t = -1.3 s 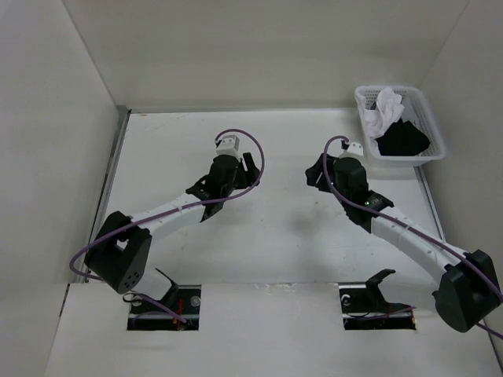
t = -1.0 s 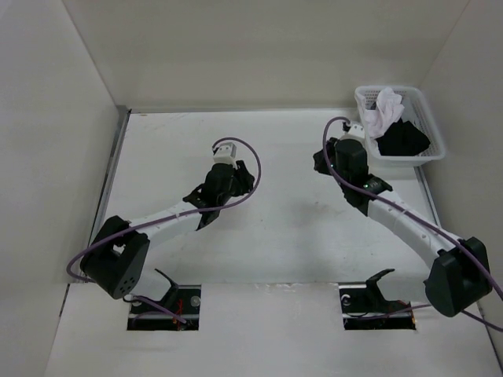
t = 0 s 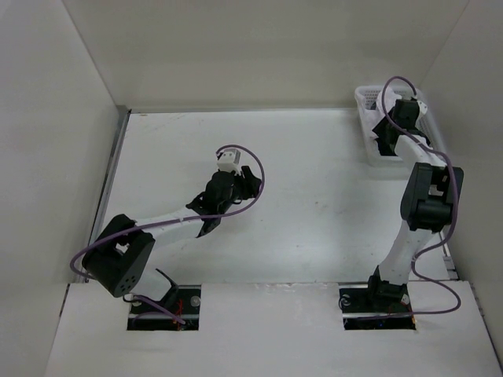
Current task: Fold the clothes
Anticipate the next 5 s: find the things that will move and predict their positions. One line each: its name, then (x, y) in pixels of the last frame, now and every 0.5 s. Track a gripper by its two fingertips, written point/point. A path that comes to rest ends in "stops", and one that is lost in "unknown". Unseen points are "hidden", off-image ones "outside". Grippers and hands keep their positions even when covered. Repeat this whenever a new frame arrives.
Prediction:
white tank top: (384, 112) (359, 102) (334, 92) (308, 83) (271, 186) (270, 201) (270, 194) (253, 144) (248, 156) (252, 189) (249, 181)
robot's left gripper: (248, 180)/(260, 180) (249, 179)/(261, 179) (246, 178)/(258, 177) (213, 166)/(225, 161) (194, 189)/(202, 182) (234, 206)/(244, 204) (248, 204)/(250, 203) (208, 117)/(210, 116) (186, 110)/(187, 110) (204, 159)/(207, 157) (207, 156)/(210, 154)
robot's right gripper: (379, 129)/(386, 135) (382, 129)/(382, 129) (389, 74)/(389, 74) outside (279, 151)/(279, 151) (282, 143)/(282, 143) (285, 142)/(285, 142) (302, 81)/(302, 81) (314, 107)/(314, 107) (281, 114)/(282, 114) (295, 135)/(295, 135)

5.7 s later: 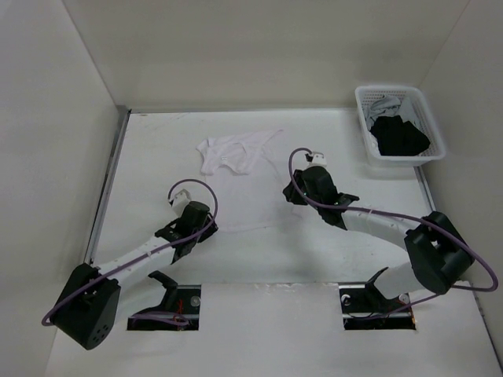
white tank top: (249, 181) (249, 181) (249, 181) (249, 181) (249, 181) (249, 181) (249, 181) (263, 169) (267, 161) (263, 172) (251, 115)
robot's left gripper: (208, 228)/(215, 224) (211, 232)/(215, 229) (212, 231)/(215, 229) (214, 231)/(217, 229) (214, 231)/(216, 230) (214, 229)/(215, 228) (213, 228)/(214, 227) (200, 180)/(202, 179) (146, 102)/(148, 101) (179, 94)/(181, 93) (150, 39)/(151, 37)
robot's right gripper: (284, 190)/(288, 191) (290, 193)/(298, 194) (288, 209)/(298, 208) (289, 206)/(297, 205) (291, 209)/(294, 209) (294, 206)/(295, 206) (303, 210)/(303, 210) (334, 174)/(334, 174) (392, 95)/(392, 95) (333, 75)/(333, 75) (349, 22)/(349, 22)

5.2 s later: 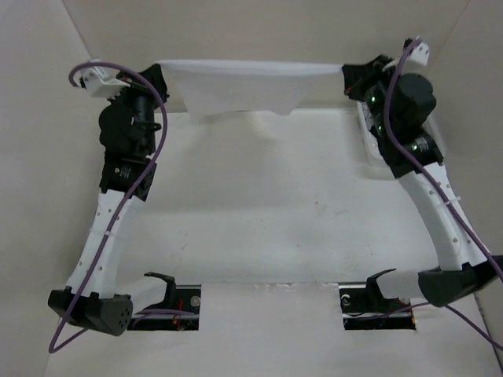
white tank top: (245, 85) (247, 141) (246, 163) (244, 161) (243, 148) (243, 148) (243, 148) (242, 149) (241, 155) (238, 168) (239, 201)
robot's left gripper: (156, 65)/(158, 64) (186, 190)/(188, 189) (185, 205)/(187, 203) (179, 123)/(180, 122) (177, 135)/(184, 129) (186, 181)/(192, 174) (195, 180)/(197, 176) (195, 182)/(196, 180) (194, 183)/(195, 181) (191, 179)/(192, 177) (157, 163)/(158, 162)
robot's right gripper: (345, 64)/(345, 64) (315, 205)/(315, 205) (307, 204)/(307, 204) (295, 111)/(295, 111) (294, 125)/(299, 128) (294, 159)/(298, 161) (293, 170)/(301, 175) (289, 177)/(296, 181) (288, 178)/(290, 179) (295, 179)/(295, 179) (319, 178)/(319, 178)

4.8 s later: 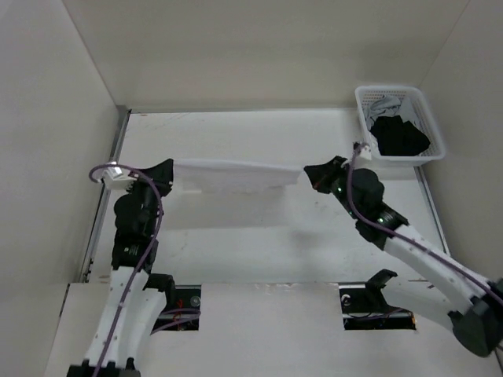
white tank top: (236, 174) (242, 213) (245, 201) (245, 182) (246, 190) (248, 193) (248, 193) (246, 194) (241, 196) (235, 198) (234, 199)
robot's left gripper: (169, 160)/(170, 159) (169, 177)/(171, 175) (196, 164)/(197, 163) (189, 167)/(190, 165) (191, 203)/(192, 201) (192, 198)/(196, 194) (239, 204)/(243, 202) (232, 214)/(236, 211) (213, 200)/(216, 197) (193, 199)/(196, 195) (202, 200)/(206, 196)
robot's right gripper: (306, 167)/(306, 167) (315, 181)/(315, 181) (295, 162)/(295, 162) (301, 162)/(301, 162) (301, 197)/(301, 197) (297, 198)/(306, 202) (292, 194)/(295, 196) (300, 194)/(300, 194) (282, 177)/(282, 177) (219, 187)/(219, 187) (231, 193)/(232, 193)

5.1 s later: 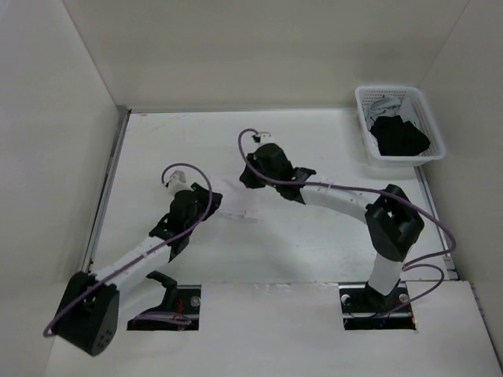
white tank top: (234, 200) (234, 200) (232, 201) (230, 201) (230, 201) (230, 201) (230, 201) (230, 201) (180, 165) (129, 129) (122, 132)
robot's left gripper: (215, 198)/(220, 194) (220, 206)/(225, 202) (214, 212)/(219, 207) (187, 195)/(197, 186) (157, 217)/(168, 202) (161, 221)/(176, 204) (175, 217)/(192, 204) (197, 206)/(212, 198) (229, 164)/(231, 163) (128, 133)/(138, 118) (167, 164)/(171, 156)
robot's right gripper: (241, 178)/(241, 178) (247, 184)/(247, 184) (258, 178)/(258, 178) (272, 176)/(276, 177) (283, 190)/(297, 194) (281, 186)/(295, 190) (287, 189)/(287, 189) (282, 190)/(290, 192) (280, 190)/(287, 192) (275, 192)/(283, 194) (275, 194)/(278, 194)

